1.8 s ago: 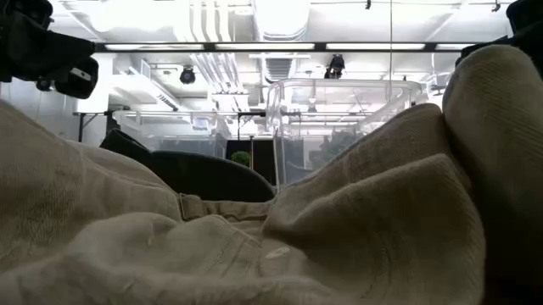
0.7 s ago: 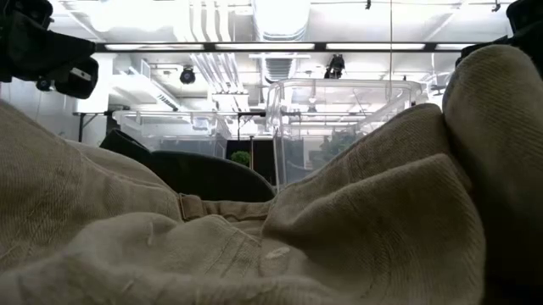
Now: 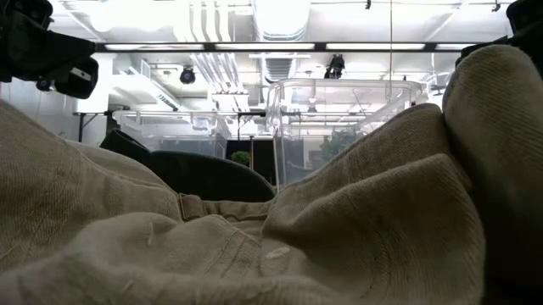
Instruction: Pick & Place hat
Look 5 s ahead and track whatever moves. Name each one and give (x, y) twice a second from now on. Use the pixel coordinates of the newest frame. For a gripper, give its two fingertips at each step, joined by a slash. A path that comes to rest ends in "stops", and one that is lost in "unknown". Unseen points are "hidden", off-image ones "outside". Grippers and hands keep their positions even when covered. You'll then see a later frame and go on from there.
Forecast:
tan cap: (513, 176) (513, 176) (513, 176) (513, 176) (513, 176) (513, 176) (512, 176) (507, 174) (502, 169) stops
crumpled tan cap: (242, 222) (242, 222) (242, 222) (242, 222) (242, 222) (242, 222) (241, 222) (235, 221) (227, 220) stops
robot's right gripper: (455, 41)/(455, 41) (455, 35)/(455, 35) (461, 14)/(460, 15) (510, 69)/(485, 91) outside/(508, 103) outside/(540, 162) outside outside outside outside/(525, 150) outside/(525, 163)

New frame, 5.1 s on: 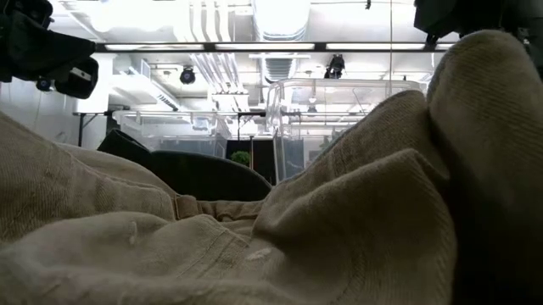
dark gray cap: hidden hidden hidden hidden hidden hidden hidden hidden (402, 42) (353, 35) (319, 75)
robot's right gripper: outside/(532, 165) outside outside outside (537, 106)/(537, 106) (516, 90)/(516, 90) (491, 74)/(491, 74) (458, 60)/(459, 60) (443, 16)/(443, 16) (396, 0)/(396, 1) (360, 41)/(361, 41)

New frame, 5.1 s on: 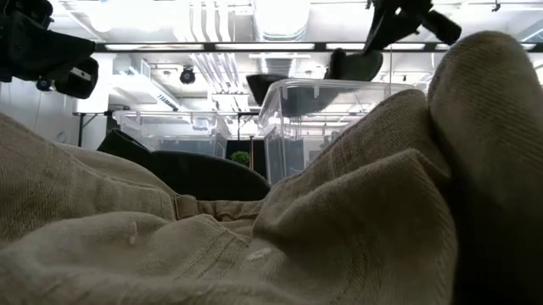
dark gray cap: (314, 85) (318, 115) (321, 142) stops
dark green cap: (182, 176) (182, 176) (182, 176) (182, 176) (182, 176) (182, 176) (182, 176) (182, 176) (179, 166) (163, 118) (151, 90)
robot's right gripper: (358, 49)/(358, 49) (349, 69)/(359, 73) (328, 24)/(342, 36) outside (171, 0)/(182, 9) (177, 109)/(185, 101) (201, 147)/(207, 136) (207, 164)/(212, 156) (209, 152)/(210, 152) (198, 95)/(199, 94) (193, 59)/(193, 59)

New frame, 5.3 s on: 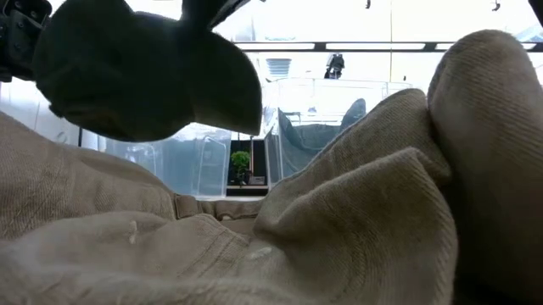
dark gray cap: (321, 142) (321, 142) (321, 142) (321, 142) (321, 142) (328, 147) (334, 150) stops
dark green cap: (144, 74) (120, 62) (148, 32) (267, 19) (311, 60) (323, 101) (329, 125) stops
clear plastic bin: (338, 144) (338, 144) (338, 144) (338, 144) (338, 144) (353, 145) (364, 145) stops
robot's left gripper: (91, 52)/(91, 52) (91, 52)/(91, 52) (91, 52)/(91, 52) (91, 52)/(91, 52) (91, 52)/(91, 52) (91, 51)/(91, 51) (91, 51)/(91, 51) (91, 51)/(91, 51) (91, 48)/(91, 48) (91, 48)/(91, 48) (91, 40)/(91, 40)
robot's right gripper: (195, 33)/(196, 33) (190, 21)/(191, 21) outside outside (305, 12)/(306, 12) (324, 76)/(326, 76) (308, 79)/(321, 80) outside/(296, 8) outside outside outside

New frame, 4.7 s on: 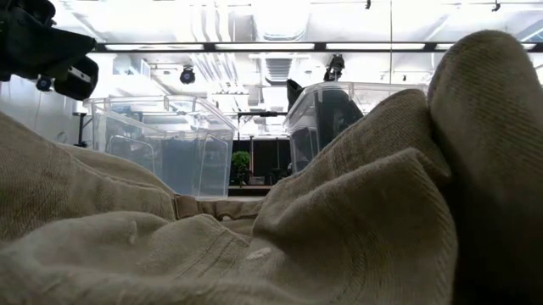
tan cap: (502, 169) (502, 169) (502, 169) (504, 200) (497, 196) (462, 115) (400, 28) (335, 15) (270, 18) (239, 24) (234, 31)
crumpled tan cap: (227, 220) (227, 220) (227, 220) (228, 221) (222, 221) (208, 211) (211, 216) (214, 220) stops
robot's left gripper: (91, 46)/(91, 46) (91, 40)/(91, 40) (91, 46)/(91, 46) (92, 46)/(92, 46) (92, 45)/(92, 45) (92, 46)/(92, 46) (92, 44)/(92, 44) (106, 39)/(105, 38) (111, 24)/(102, 9) (119, 28)/(107, 3) outside
robot's right gripper: outside outside outside outside outside (469, 19)/(470, 19) outside outside outside outside outside

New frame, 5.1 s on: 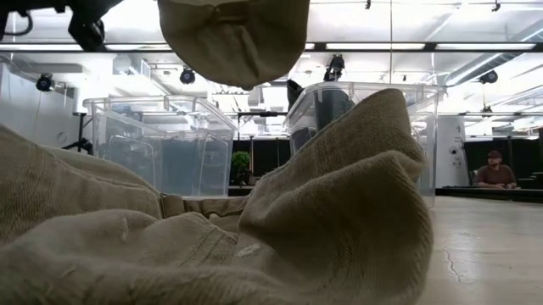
tan cap: (234, 32) (234, 38) (233, 37) (224, 28) (211, 13) (190, 27) (167, 47) (150, 74) (157, 122) (157, 148) (155, 163)
robot's left gripper: outside outside outside outside outside outside (132, 3)/(132, 2) (139, 44)/(140, 43) (153, 82)/(154, 81) (160, 105)/(164, 104) (166, 82)/(176, 77)

